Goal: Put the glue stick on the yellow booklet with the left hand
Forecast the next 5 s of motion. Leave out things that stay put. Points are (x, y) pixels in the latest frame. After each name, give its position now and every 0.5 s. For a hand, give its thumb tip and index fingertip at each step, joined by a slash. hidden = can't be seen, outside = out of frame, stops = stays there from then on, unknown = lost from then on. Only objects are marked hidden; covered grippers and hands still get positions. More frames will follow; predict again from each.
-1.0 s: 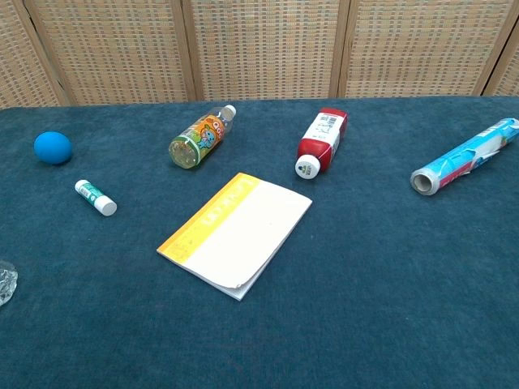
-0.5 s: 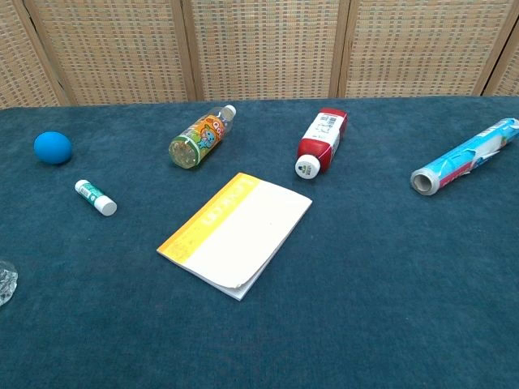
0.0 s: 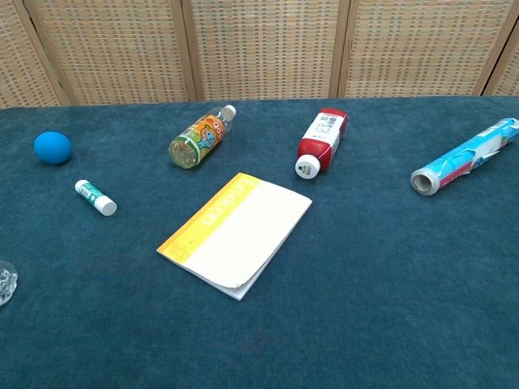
green and white glue stick: (96, 198) (96, 198) (96, 198) (96, 198) (96, 198) (90, 202) (100, 188) (156, 165) (223, 190) (240, 212) (239, 220)
silver and black robot hand: outside outside (0, 138)/(36, 105) (47, 189)/(78, 160) (71, 203)/(99, 179) (84, 212)/(101, 196) (99, 198)/(112, 186) (154, 176)/(169, 164) (221, 202)/(235, 189) (237, 223)/(251, 210) (235, 229)/(254, 212)

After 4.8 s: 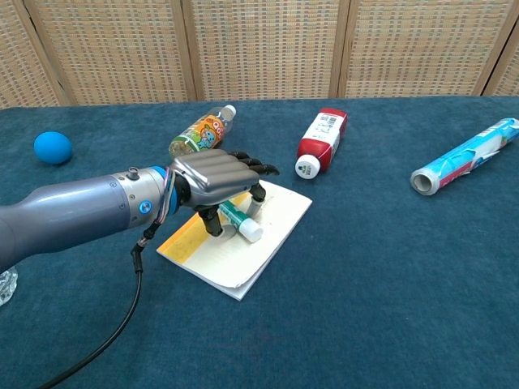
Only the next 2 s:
green and white glue stick: (238, 220) (239, 220) (228, 225) (220, 230) (223, 229)
silver and black robot hand: (235, 230)/(249, 216) (234, 226)/(261, 205) (160, 185)/(188, 124) (100, 152)/(129, 59) outside

